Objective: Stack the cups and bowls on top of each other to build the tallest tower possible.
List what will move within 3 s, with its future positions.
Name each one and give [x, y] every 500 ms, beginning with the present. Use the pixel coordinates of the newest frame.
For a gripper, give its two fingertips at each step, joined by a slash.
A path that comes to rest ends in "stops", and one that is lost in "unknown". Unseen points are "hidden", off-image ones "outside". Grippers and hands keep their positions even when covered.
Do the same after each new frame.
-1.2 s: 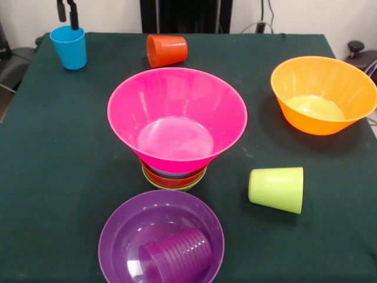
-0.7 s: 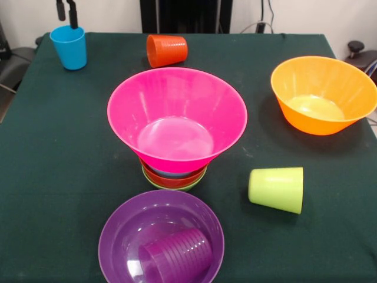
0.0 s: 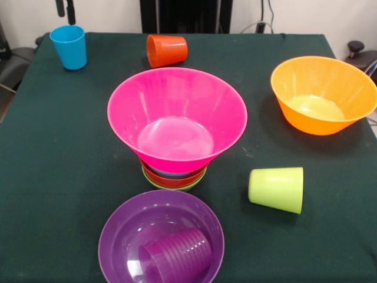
black two-finger gripper: [62, 16]/[72, 24] [67, 20]/[78, 28] [75, 26]/[87, 34] [84, 31]/[95, 39] stops

